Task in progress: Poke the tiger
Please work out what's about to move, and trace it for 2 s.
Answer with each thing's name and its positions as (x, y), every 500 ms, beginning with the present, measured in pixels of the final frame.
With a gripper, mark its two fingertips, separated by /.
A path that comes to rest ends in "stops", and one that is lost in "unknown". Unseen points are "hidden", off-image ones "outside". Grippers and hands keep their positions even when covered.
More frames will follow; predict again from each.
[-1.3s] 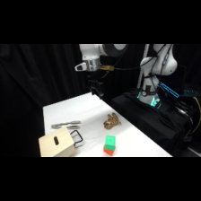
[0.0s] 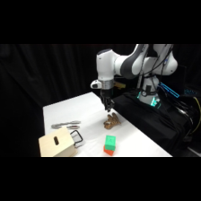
robot gripper: (106, 110)/(109, 112) (112, 120)/(113, 120) (113, 122)/(114, 122) (113, 117)/(114, 117) (106, 103)/(111, 106)

